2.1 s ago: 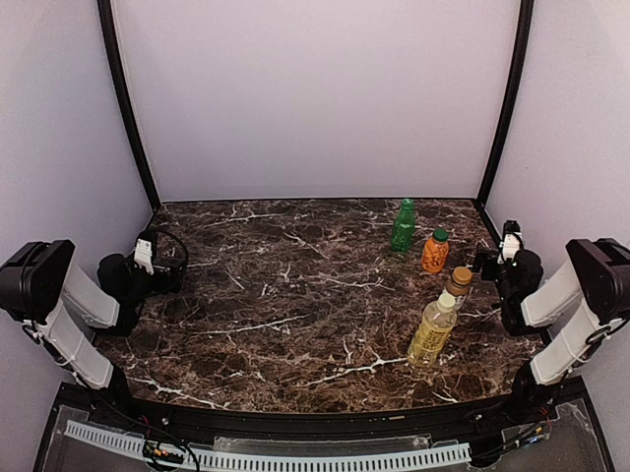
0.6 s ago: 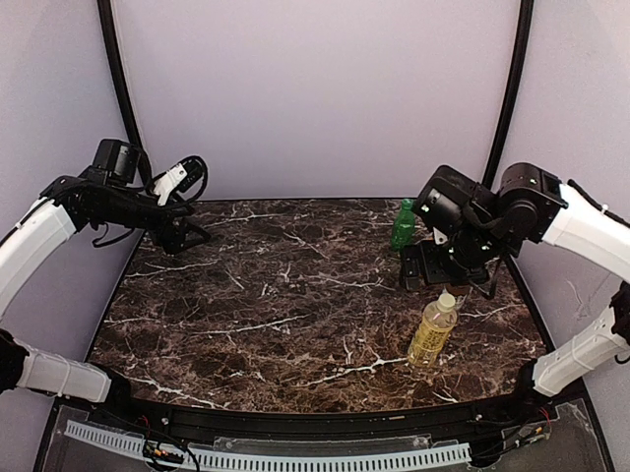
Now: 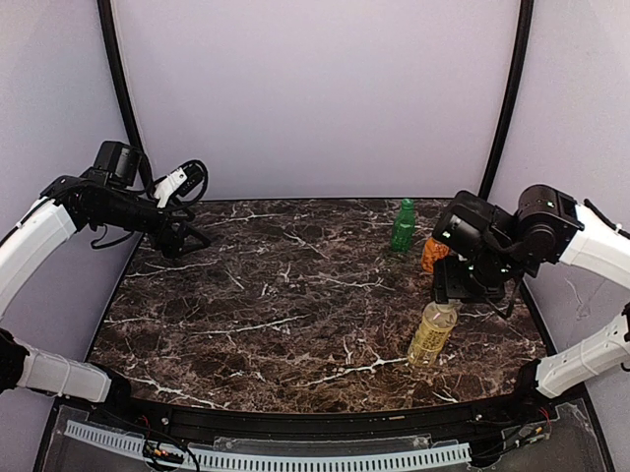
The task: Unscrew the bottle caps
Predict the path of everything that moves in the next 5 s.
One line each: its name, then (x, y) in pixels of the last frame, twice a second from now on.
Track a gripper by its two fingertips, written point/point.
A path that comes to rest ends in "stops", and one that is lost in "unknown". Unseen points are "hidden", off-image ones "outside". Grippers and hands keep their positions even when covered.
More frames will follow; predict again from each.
yellow-labelled clear bottle: (431, 332) (431, 333) (431, 334) (280, 265) (236, 219) (238, 216) (239, 214) (238, 208) (234, 195) stops
cream bottle cap: (447, 301) (447, 301) (447, 301) (312, 229) (278, 187) (282, 187) (284, 186) (281, 185) stops
robot's left gripper: (194, 218)/(208, 243) (195, 219)/(209, 244) (196, 218)/(209, 244) (197, 200)/(205, 241) (220, 203)/(232, 250) (229, 204)/(241, 241) (230, 205)/(241, 240) (227, 203)/(234, 224) (217, 182)/(223, 204) stops
robot's right gripper: (432, 293)/(465, 293) (436, 298)/(454, 298) (437, 303)/(450, 302) (302, 233)/(313, 231) (263, 189)/(271, 189) (272, 191)/(278, 192) (273, 188)/(278, 189) (273, 187)/(288, 193) (277, 182)/(291, 191) (274, 186)/(282, 191) (274, 184)/(281, 189)

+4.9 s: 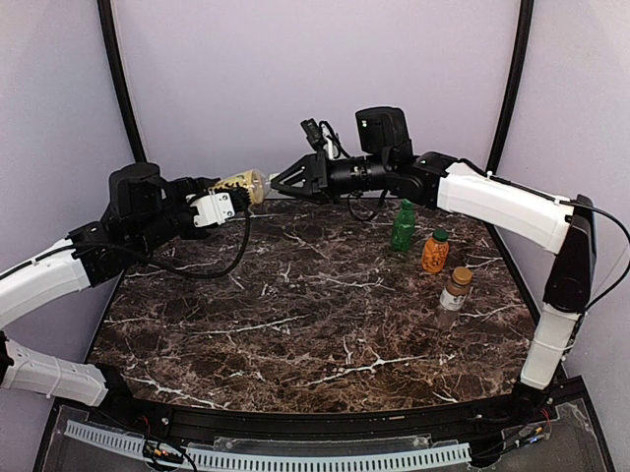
yellow-labelled clear bottle: (232, 192) (233, 196) (235, 199) (236, 203) (239, 228) (248, 242) (241, 206) (237, 196) (236, 192) (235, 189) (234, 221)
cream bottle cap: (276, 181) (279, 190) (280, 195) (280, 200) (281, 222) (289, 234) (280, 194) (279, 185) (279, 182) (279, 179) (280, 211)
robot's left gripper: (218, 180)/(224, 202) (220, 182)/(226, 204) (220, 185)/(226, 207) (223, 191)/(228, 212) (228, 225)/(230, 248) (237, 243)/(236, 265) (224, 200)/(231, 221) (217, 179)/(225, 200) (219, 177)/(226, 197) (219, 176)/(227, 196) (227, 212)/(231, 235)
robot's right gripper: (274, 185)/(280, 189) (273, 182)/(281, 189) (274, 189)/(281, 195) (276, 195)/(280, 198) (276, 228)/(279, 217) (279, 254)/(287, 195) (301, 162)/(325, 162) (283, 178)/(298, 187) (275, 178)/(286, 185) (276, 175)/(281, 179) (275, 212)/(279, 203)

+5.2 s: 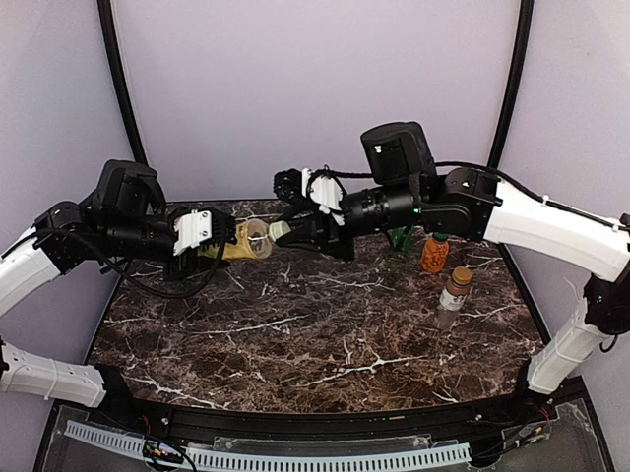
yellow-labelled clear bottle: (234, 242) (243, 252) (243, 238) (238, 208) (236, 195) (237, 197) (239, 233) (241, 265) (241, 273) (242, 270) (245, 254)
cream bottle cap: (280, 232) (287, 243) (287, 230) (282, 200) (280, 187) (280, 187) (283, 225) (284, 261) (282, 268) (282, 265) (286, 248)
robot's left gripper: (229, 242)/(230, 265) (234, 255)/(233, 277) (235, 231)/(238, 253) (222, 190)/(229, 210) (220, 183)/(228, 203) (220, 183)/(228, 203) (228, 220)/(231, 243) (233, 271)/(231, 292) (233, 272)/(231, 291) (233, 272)/(231, 290) (234, 253)/(235, 269)
robot's right gripper: (276, 242)/(277, 227) (278, 267)/(274, 229) (268, 243)/(282, 187) (279, 180)/(301, 182) (275, 178)/(284, 182) (276, 186)/(282, 189) (277, 229)/(282, 220) (283, 277)/(280, 260) (283, 277)/(280, 260) (279, 283)/(273, 249) (267, 271)/(275, 208)

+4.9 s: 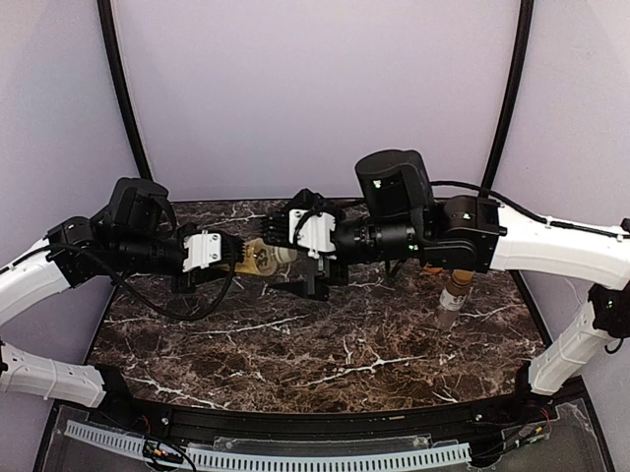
yellow-labelled clear bottle: (245, 258) (244, 235) (242, 220) (242, 218) (241, 232) (242, 266) (243, 276) (242, 277) (240, 258) (237, 220) (237, 217)
cream bottle cap: (286, 253) (284, 226) (281, 207) (279, 206) (279, 223) (283, 262) (284, 273) (282, 276) (280, 252) (278, 206) (276, 203)
robot's left gripper: (234, 257)/(234, 273) (230, 227)/(234, 242) (228, 216)/(232, 231) (227, 216)/(232, 231) (226, 220)/(229, 234) (232, 267)/(231, 282) (235, 270)/(233, 284) (233, 276)/(232, 289) (231, 256)/(232, 269) (222, 211)/(226, 223) (222, 208)/(226, 221)
robot's right gripper: (271, 285)/(272, 220) (286, 169)/(317, 165) (278, 198)/(302, 202) (280, 206)/(288, 208) (276, 212)/(282, 209) (288, 275)/(288, 259) (293, 281)/(290, 264) (293, 287)/(288, 256) (288, 277)/(296, 218) (269, 202)/(294, 197) (272, 204)/(283, 203)

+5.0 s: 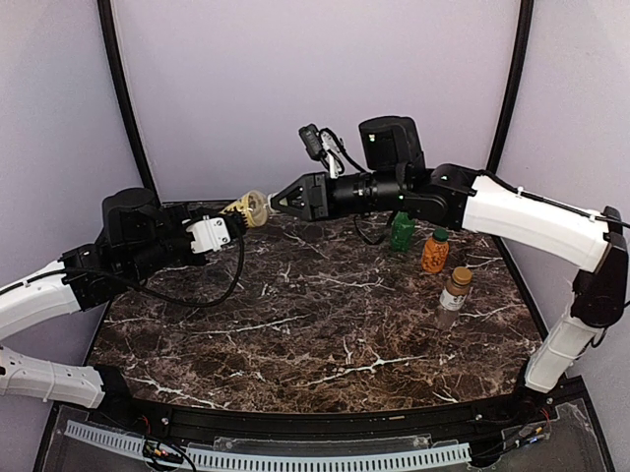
yellow-labelled clear bottle: (237, 217) (239, 231) (246, 262) (250, 278) (250, 278) (250, 278) (246, 280) (245, 280) (245, 268) (245, 245) (244, 242)
cream bottle cap: (276, 203) (278, 218) (288, 254) (294, 272) (296, 272) (296, 269) (290, 272) (288, 272) (288, 258) (287, 231) (286, 227)
robot's left gripper: (222, 208)/(226, 221) (221, 214)/(225, 227) (237, 265)/(237, 278) (243, 277)/(242, 289) (241, 279)/(240, 290) (246, 278)/(245, 288) (239, 286)/(237, 295) (236, 285)/(235, 294) (238, 267)/(238, 276) (237, 246)/(238, 255) (236, 243)/(237, 252)
robot's right gripper: (272, 204)/(283, 203) (271, 209)/(278, 207) (294, 270)/(293, 254) (301, 280)/(298, 262) (303, 275)/(299, 257) (307, 276)/(303, 258) (298, 278)/(292, 261) (303, 280)/(294, 252) (310, 278)/(305, 215) (284, 202)/(308, 190) (279, 221)/(297, 218)

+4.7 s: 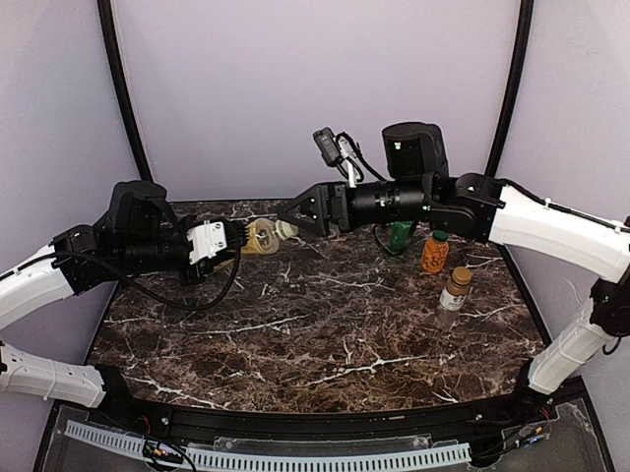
yellow-labelled clear bottle: (244, 243) (244, 241) (243, 242) (242, 252) (218, 245) (198, 237) (198, 241) (202, 248) (204, 254) (204, 254) (209, 252)
cream bottle cap: (286, 228) (285, 226) (285, 227) (299, 230) hidden hidden hidden (336, 322) stops
robot's left gripper: (236, 245)/(238, 254) (236, 242)/(238, 251) (234, 243)/(236, 251) (233, 250)/(234, 258) (209, 250)/(211, 258) (189, 248)/(193, 255) (191, 249)/(194, 256) (198, 252)/(201, 259) (211, 257)/(212, 265) (211, 256)/(212, 264) (203, 230)/(214, 277)
robot's right gripper: (279, 214)/(300, 210) (281, 222)/(294, 220) (285, 225)/(289, 224) (287, 235)/(289, 232) (315, 241)/(320, 237) (337, 319)/(341, 316) (328, 326)/(343, 315) (293, 273)/(313, 252) (242, 209)/(248, 171) (220, 215)/(222, 201) (228, 210)/(233, 199)

